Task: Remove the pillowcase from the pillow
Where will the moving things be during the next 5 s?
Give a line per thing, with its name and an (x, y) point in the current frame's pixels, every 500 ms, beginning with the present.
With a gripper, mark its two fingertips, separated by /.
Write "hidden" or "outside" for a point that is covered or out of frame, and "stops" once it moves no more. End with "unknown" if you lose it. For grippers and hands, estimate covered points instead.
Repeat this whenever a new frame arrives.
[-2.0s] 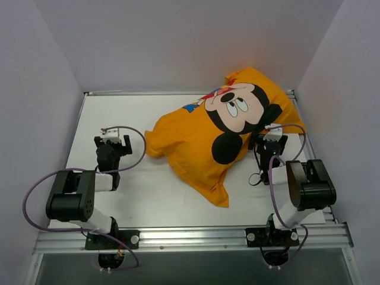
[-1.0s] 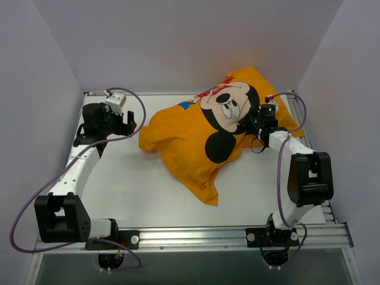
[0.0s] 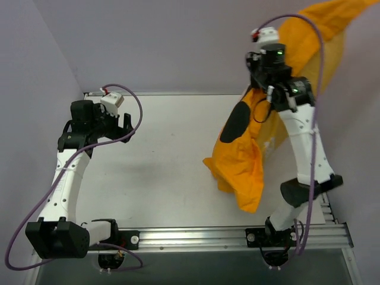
orange Mickey Mouse pillowcase: (275, 104) (213, 126) (185, 143) (180, 145) (160, 147) (147, 146) (132, 135) (132, 132) (132, 132) (131, 131) (129, 134)
robot's left gripper: (118, 123)/(135, 130) (95, 125)/(113, 126) (101, 127)/(118, 128) (121, 133)/(122, 133) (87, 135)/(87, 135) (80, 128)/(98, 128) (144, 116)/(158, 129) (155, 133)/(159, 136) (153, 129)/(153, 129) (143, 122)/(143, 122) (142, 122)/(142, 122)
robot's right gripper: (252, 75)/(255, 75) (162, 158)/(164, 156) (141, 176)/(149, 153) (210, 126)/(232, 122) (230, 139)/(251, 141) (204, 153)/(208, 153) (177, 119)/(184, 119) (177, 137)/(190, 138) (189, 149)/(190, 150) (200, 159)/(202, 160) (195, 150)/(207, 152)

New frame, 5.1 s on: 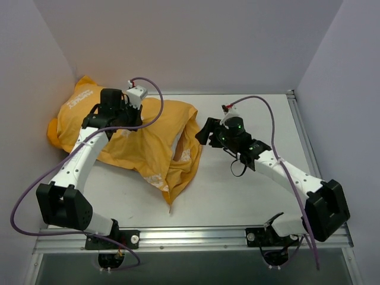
orange Mickey Mouse pillowcase: (128, 134) (128, 134) (128, 134) (126, 133) (126, 133) (126, 133) (129, 131) (136, 129) (143, 123) (137, 118) (133, 118)
white pillow: (128, 131) (128, 131) (127, 131) (125, 130) (125, 130) (125, 130) (129, 129) (137, 126) (145, 118) (139, 115) (135, 114)
robot's left gripper: (142, 122)/(142, 122) (142, 122)/(142, 122) (142, 122)/(142, 122) (142, 122)/(142, 122) (160, 123)/(172, 137) (166, 135)/(169, 138) (162, 137)/(162, 137) (153, 138)/(153, 138) (157, 125)/(165, 143) (162, 130)/(166, 152) (160, 146)/(160, 146)
robot's right gripper: (196, 137)/(209, 138) (176, 151)/(189, 153) (162, 151)/(175, 153) (159, 145)/(167, 148) (162, 143)/(163, 144) (162, 145)/(163, 145) (170, 143)/(171, 143) (187, 131)/(188, 132) (184, 117)/(186, 117) (172, 114)/(173, 114) (173, 113)/(174, 114)

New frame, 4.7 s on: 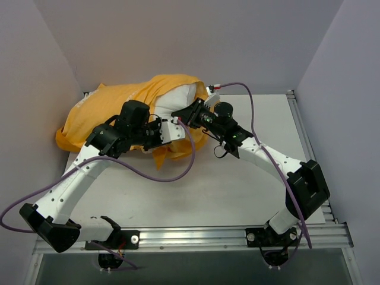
orange Mickey Mouse pillowcase: (137, 118) (129, 119) (137, 126) (140, 136) (141, 138) (138, 138) (134, 146) (129, 153) (127, 155) (127, 156) (122, 154)
white pillow: (139, 115) (131, 114) (142, 124) (146, 134) (148, 137) (150, 138) (151, 148) (149, 156) (147, 158) (146, 158) (141, 156)
robot's left gripper: (163, 134)/(165, 141) (151, 165)/(151, 165) (144, 147)/(144, 147) (167, 143)/(168, 164) (195, 135)/(199, 148) (195, 124)/(195, 124) (168, 114)/(168, 114) (162, 120)/(165, 122) (174, 134)/(174, 134) (173, 133)/(173, 133) (169, 129)/(169, 129)
robot's right gripper: (172, 114)/(173, 115) (170, 110)/(172, 111) (187, 133)/(188, 134) (188, 165)/(189, 165) (189, 168)/(190, 169) (192, 174)/(194, 174) (198, 177)/(200, 177) (196, 186)/(198, 186) (205, 160)/(218, 163) (194, 148)/(205, 153) (188, 149)/(189, 149)

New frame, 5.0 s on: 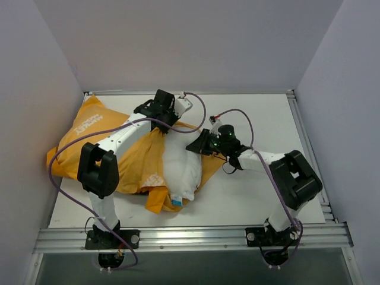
orange Mickey Mouse pillowcase: (122, 154) (129, 151) (134, 153) (137, 138) (135, 142) (138, 156) (136, 157) (136, 158) (141, 158) (146, 157) (148, 157)
white pillow: (140, 156) (150, 153) (154, 153) (150, 133) (147, 137) (151, 153) (159, 154) (167, 154) (168, 153) (172, 153) (173, 151)
robot's left gripper: (169, 127)/(169, 127) (167, 123)/(167, 123) (161, 98)/(173, 111) (145, 74)/(160, 96) (137, 111)/(152, 130) (165, 94)/(177, 107) (177, 104)/(177, 104) (154, 117)/(154, 117) (138, 113)/(151, 125) (83, 139)/(102, 147) (83, 168)/(100, 172)
robot's right gripper: (186, 149)/(188, 149) (202, 146)/(204, 145) (201, 136)/(203, 136) (179, 97)/(181, 96) (177, 104)/(179, 103) (184, 133)/(186, 131) (187, 134)/(189, 132) (217, 129)/(219, 128) (219, 137)/(221, 137) (224, 132)/(226, 132) (223, 132)/(225, 132)

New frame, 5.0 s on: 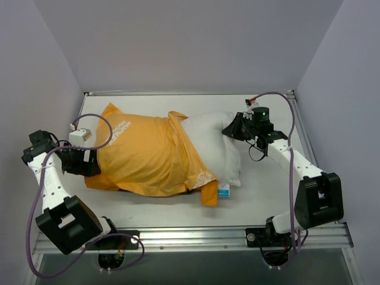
orange Mickey Mouse pillowcase: (148, 157) (146, 156) (158, 157) (159, 158) (160, 162) (162, 161) (157, 159) (145, 157) (142, 157) (110, 155) (97, 157)
white pillow: (173, 151) (175, 151) (193, 151) (199, 151) (196, 151) (195, 151) (193, 151) (193, 151) (195, 150) (158, 149) (134, 155)
robot's left gripper: (85, 167)/(101, 171) (79, 175)/(79, 175) (61, 169)/(61, 169) (55, 159)/(55, 159) (94, 131)/(112, 141) (141, 149)/(152, 164) (129, 149)/(130, 150) (105, 148)/(105, 148) (100, 147)/(100, 147) (52, 136)/(52, 136) (70, 135)/(70, 135)
robot's right gripper: (223, 132)/(225, 132) (226, 132)/(228, 133) (250, 131)/(251, 132) (259, 132)/(260, 133) (250, 127)/(251, 128) (247, 130)/(249, 131) (248, 131)/(249, 132) (253, 135)/(254, 136) (256, 132)/(257, 133) (290, 105)/(290, 106) (212, 135)/(225, 140)

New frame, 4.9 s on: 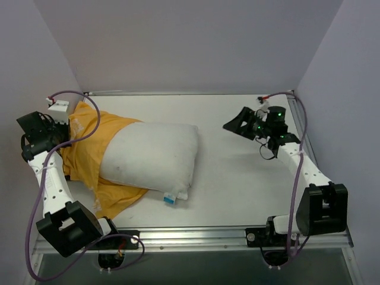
orange Mickey Mouse pillowcase: (97, 157) (97, 157) (97, 157) (96, 157) (94, 158) (102, 155) (135, 152) (140, 151) (135, 154) (128, 163) (128, 164)
white pillow: (134, 155) (134, 155) (134, 155) (133, 153) (130, 148) (140, 142) (187, 138) (197, 140) (189, 145) (182, 151) (183, 154)
robot's left gripper: (69, 135)/(69, 135) (72, 135)/(72, 135) (80, 139)/(80, 139) (83, 138)/(83, 138) (83, 137)/(83, 137) (84, 137)/(84, 137) (96, 139)/(96, 139) (99, 143)/(100, 143) (97, 111)/(114, 120) (158, 110)/(166, 117) (162, 114)/(171, 123)
robot's right gripper: (225, 126)/(235, 130) (193, 149)/(202, 154) (183, 156)/(189, 165) (176, 150)/(183, 158) (158, 145)/(164, 147) (183, 132)/(184, 133) (247, 122)/(248, 123) (257, 127)/(258, 128) (242, 134)/(245, 134) (230, 148)/(232, 148) (231, 150)/(234, 150)

